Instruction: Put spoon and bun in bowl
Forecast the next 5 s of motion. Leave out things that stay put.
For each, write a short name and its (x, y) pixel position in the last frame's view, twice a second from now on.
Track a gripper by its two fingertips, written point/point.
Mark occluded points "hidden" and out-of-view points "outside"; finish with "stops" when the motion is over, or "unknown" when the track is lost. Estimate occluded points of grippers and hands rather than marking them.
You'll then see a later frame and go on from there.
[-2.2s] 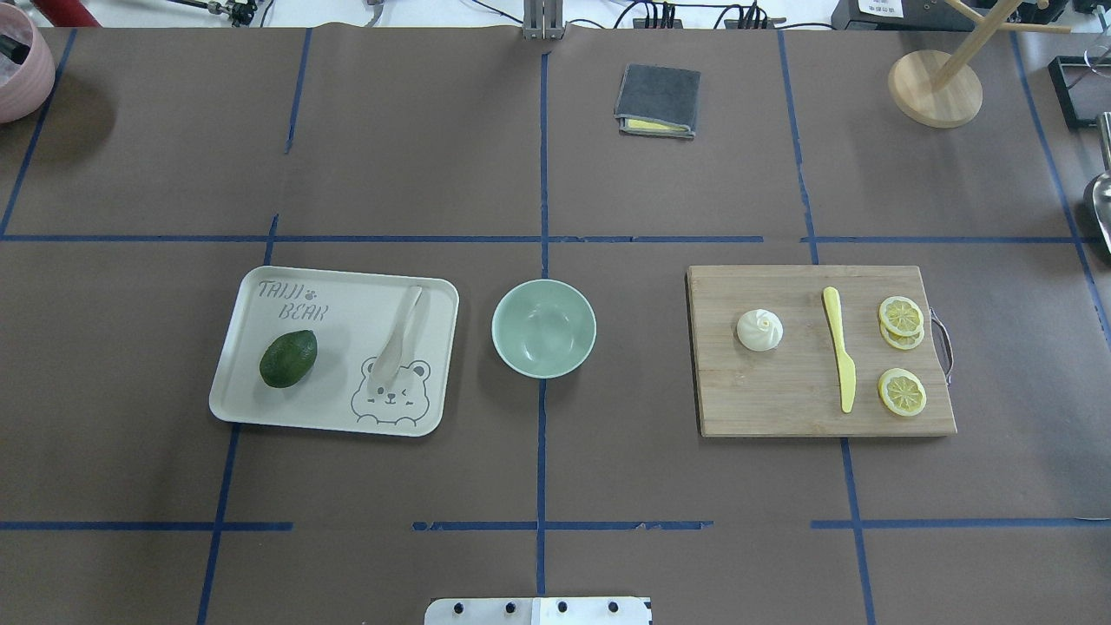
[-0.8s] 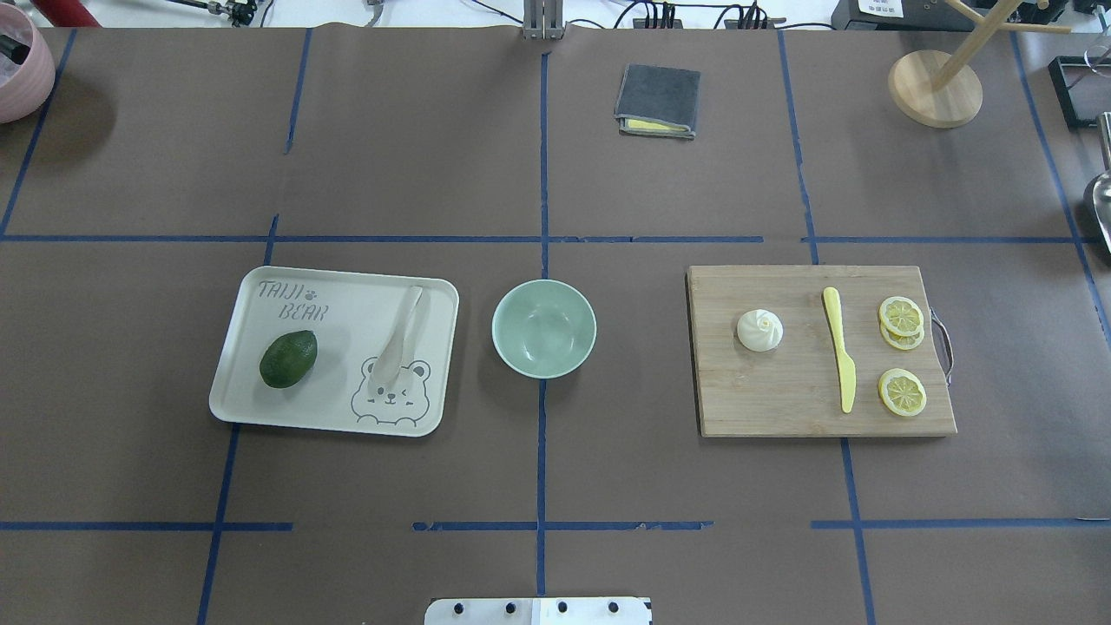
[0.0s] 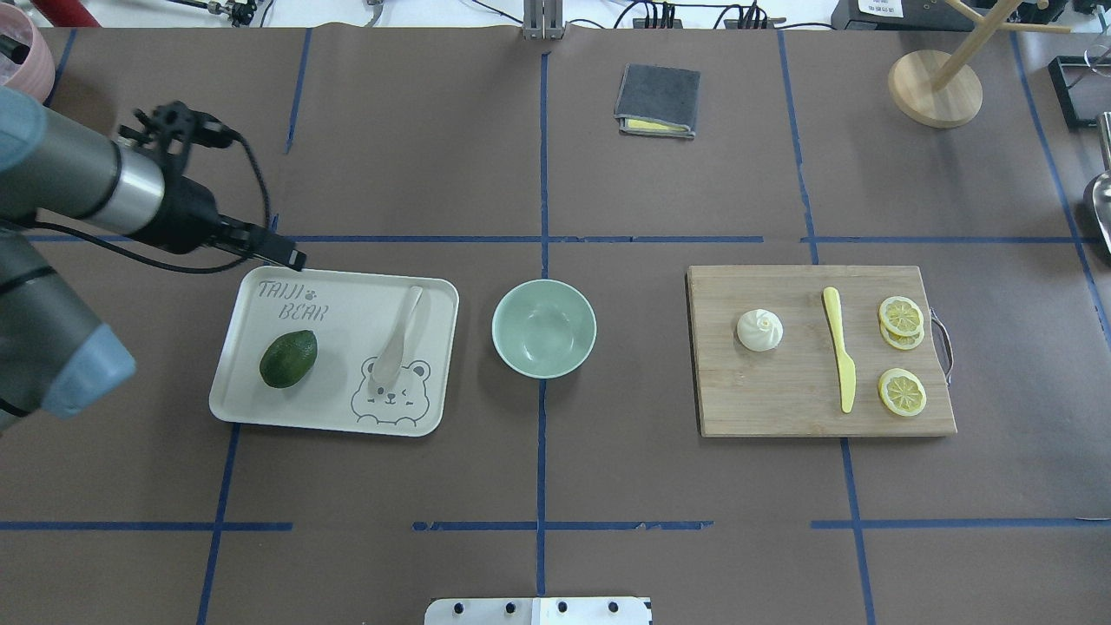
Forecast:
white soup spoon: (396, 344) (396, 344) (396, 344) (395, 342) (398, 332) (457, 317) (529, 307) (549, 315) stops
robot's left gripper: (248, 251)/(301, 266) (367, 297)/(423, 314) (379, 299)/(426, 314) (393, 309)/(417, 317) (407, 312)/(412, 314) (464, 289)/(469, 290) (541, 272)/(546, 273) (548, 276)/(566, 280) (515, 262)/(567, 276) (415, 229)/(462, 250) (306, 228)/(355, 254)
robot's right gripper: outside outside outside outside outside outside outside outside (1086, 268)/outside (914, 288)/(976, 290) (763, 323)/(825, 329)

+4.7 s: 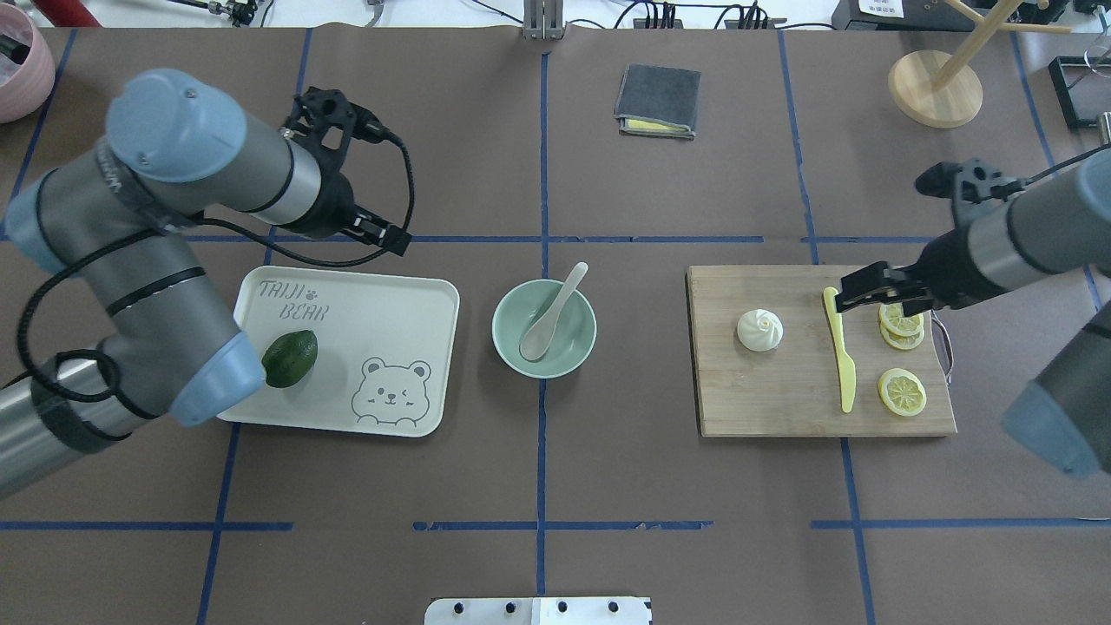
white steamed bun: (759, 330) (759, 330) (759, 330) (759, 330) (759, 330) (716, 326) (642, 320) (571, 315) (553, 329) (546, 346) (542, 352)
robot's left gripper: (357, 223)/(405, 247) (297, 229)/(346, 256) (294, 228)/(344, 255) (294, 227)/(345, 254) (294, 226)/(345, 254) (289, 224)/(340, 252) (226, 213)/(280, 242) (128, 179)/(184, 214) (114, 171)/(170, 207) (113, 172)/(169, 207) (7, 147)/(62, 191)
robot's right gripper: (841, 304)/(903, 308) (734, 331)/(796, 337) (729, 330)/(789, 336) (735, 326)/(788, 331) (743, 327)/(780, 331) (737, 319)/(768, 323) (659, 294)/(691, 301) (557, 304)/(591, 316) (536, 317)/(575, 331) (527, 313)/(585, 333) (624, 282)/(690, 305)

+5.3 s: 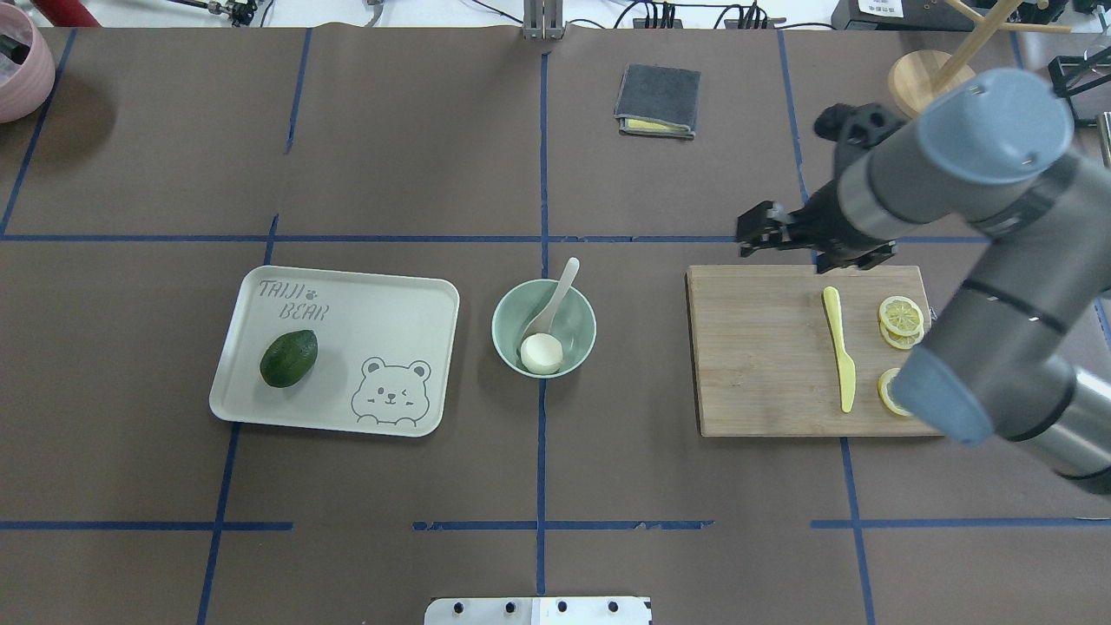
robot's right gripper: (748, 250)/(817, 265) (1064, 240)/outside outside outside outside outside outside outside outside stops

